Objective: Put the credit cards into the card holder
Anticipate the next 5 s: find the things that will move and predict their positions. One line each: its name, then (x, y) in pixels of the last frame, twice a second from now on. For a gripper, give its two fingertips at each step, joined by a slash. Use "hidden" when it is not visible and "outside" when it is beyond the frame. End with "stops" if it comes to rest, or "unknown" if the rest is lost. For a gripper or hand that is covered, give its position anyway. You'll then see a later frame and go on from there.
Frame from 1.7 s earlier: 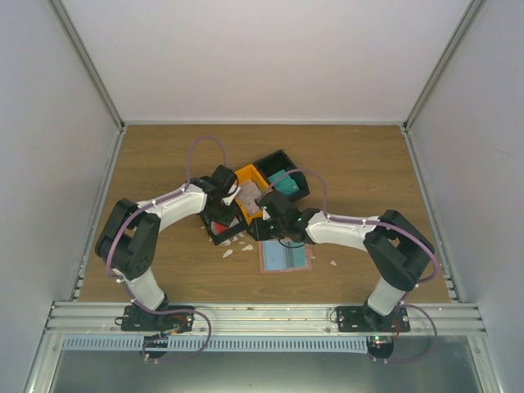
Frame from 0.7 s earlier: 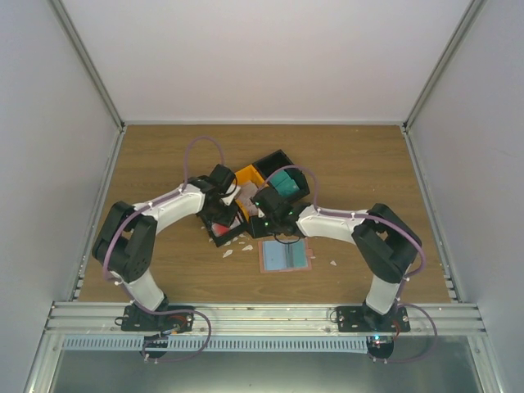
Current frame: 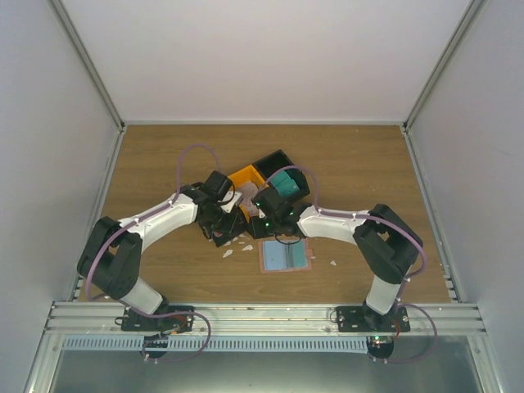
red and white credit card: hidden hidden hidden hidden (239, 197) (262, 186) (267, 188) (271, 194) (277, 209) (284, 232) (290, 249)
robot's left gripper: (229, 228)/(240, 231) (227, 229)/(238, 233) (230, 230)/(234, 231) (230, 221)/(230, 221) (233, 201)/(234, 201) (259, 187)/(259, 187) (263, 189)/(263, 189) (258, 193)/(262, 193) (253, 235)/(266, 236) (253, 260)/(263, 260) (256, 261)/(262, 261)
robot's right gripper: (248, 230)/(256, 229) (252, 229)/(260, 228) (256, 228)/(264, 227) (257, 227)/(265, 226) (269, 213)/(279, 212) (270, 199)/(277, 196) (269, 198)/(270, 197) (270, 199)/(270, 198) (285, 231)/(285, 231) (296, 253)/(297, 253) (292, 254)/(292, 254)

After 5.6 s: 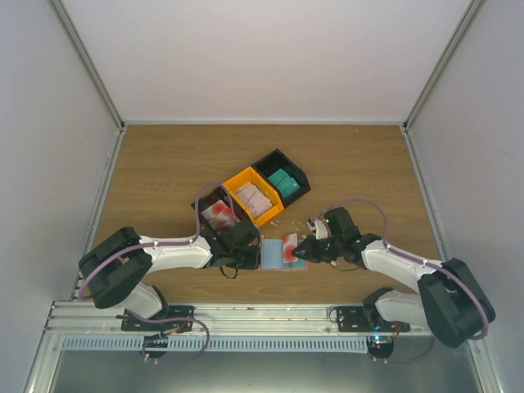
red and white credit card: (290, 248) (287, 251) (282, 252) (279, 253) (281, 253) (277, 252) stops
robot's left gripper: (256, 261)/(259, 261) (256, 261)/(259, 261) (256, 261)/(259, 261) (257, 261)/(260, 261) (258, 262)/(261, 262) (259, 262)/(261, 262) (259, 262)/(262, 262) (258, 255)/(263, 255) (263, 253)/(272, 253) (261, 255)/(271, 255) (260, 256)/(269, 256)
robot's right gripper: (293, 253)/(293, 253) (290, 257)/(290, 257) (286, 257)/(286, 257) (281, 258)/(282, 258) (280, 256)/(286, 259) (276, 254)/(283, 255) (273, 251)/(285, 253) (281, 250)/(289, 250) (283, 252)/(289, 252) (284, 249)/(292, 248) (292, 235)/(303, 234)

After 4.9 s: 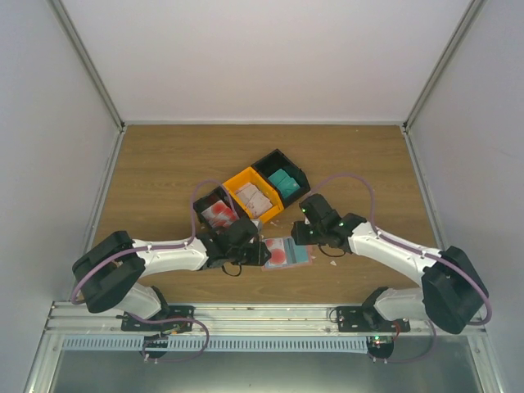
robot's left gripper: (260, 255)/(270, 255) (262, 256)/(268, 256) (268, 215)/(287, 222) (259, 198)/(272, 202) (259, 198)/(272, 202) (262, 210)/(274, 214) (262, 210)/(274, 214) (261, 209)/(273, 213) (259, 201)/(274, 205) (254, 186)/(265, 189) (252, 192)/(264, 195)
robot's right gripper: (292, 233)/(304, 233) (292, 240)/(301, 240) (294, 224)/(305, 224) (304, 217)/(315, 219) (297, 224)/(307, 225) (294, 243)/(304, 242) (296, 252)/(307, 250) (301, 250)/(306, 249) (299, 245)/(312, 243) (281, 211)/(292, 212) (270, 215)/(280, 216)

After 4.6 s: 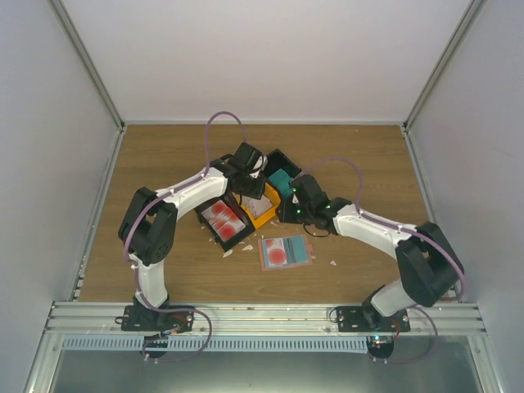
pale pink patterned credit card: (256, 201) (256, 203) (256, 204) (256, 204) (256, 204) (256, 204) (256, 204) (256, 204) (256, 203) (264, 194) (279, 184)
robot's left gripper: (253, 188)/(264, 191) (251, 193)/(264, 196) (254, 197)/(264, 199) (258, 199)/(266, 201) (264, 203)/(271, 204) (266, 208)/(273, 210) (264, 207)/(274, 210) (267, 208)/(268, 208) (263, 193)/(264, 193) (262, 182)/(262, 182) (272, 178)/(272, 178)
robot's right gripper: (277, 211)/(287, 212) (268, 215)/(279, 215) (267, 216)/(277, 217) (267, 216)/(275, 216) (268, 215)/(275, 216) (273, 213)/(281, 214) (282, 216)/(290, 217) (284, 218)/(292, 219) (285, 214)/(294, 215) (282, 199)/(294, 198) (284, 191)/(296, 186)

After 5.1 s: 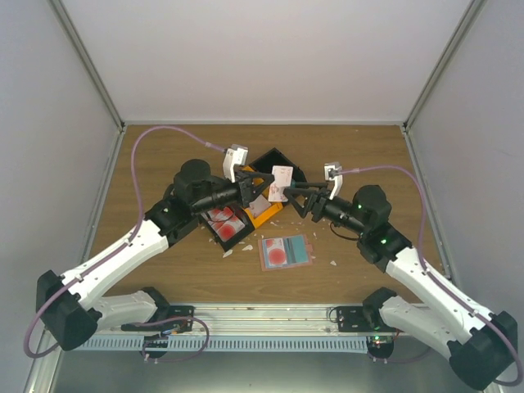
pale pink patterned credit card: (281, 183) (278, 182) (275, 181) (271, 188) (265, 200) (265, 229) (265, 247) (273, 251) (280, 251) (285, 249) (288, 249)
robot's left gripper: (273, 177)/(273, 177) (271, 175)/(271, 175) (265, 176)/(269, 177) (269, 185)/(269, 185) (259, 201)/(260, 201) (260, 231)/(260, 231) (260, 250)/(260, 250) (270, 253)/(271, 253) (278, 252)/(278, 252) (282, 249)/(282, 249) (284, 249)/(285, 249)
robot's right gripper: (285, 190)/(296, 185) (278, 188)/(281, 186) (281, 189)/(281, 189) (281, 191)/(282, 191) (292, 204)/(303, 204) (302, 223)/(318, 224) (300, 239)/(317, 239) (301, 246)/(314, 246) (303, 251)/(313, 251) stops

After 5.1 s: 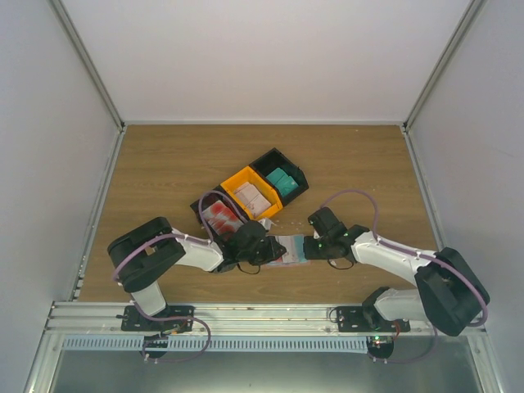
robot's left gripper: (284, 251)/(286, 250) (281, 254)/(287, 253) (276, 256)/(282, 254) (281, 253)/(285, 253) (286, 252)/(290, 252) (285, 247)/(292, 248) (280, 250)/(290, 250) (283, 252)/(293, 252) (285, 251)/(295, 251) (273, 239)/(289, 240) (245, 248)/(270, 246)
robot's right gripper: (305, 251)/(308, 251) (304, 250)/(307, 250) (304, 250)/(308, 250) (304, 250)/(308, 250) (304, 250)/(309, 251) (305, 249)/(316, 250) (300, 253)/(313, 253) (300, 253)/(308, 253) (299, 252)/(309, 252) (302, 242)/(315, 243) (288, 246)/(299, 245)

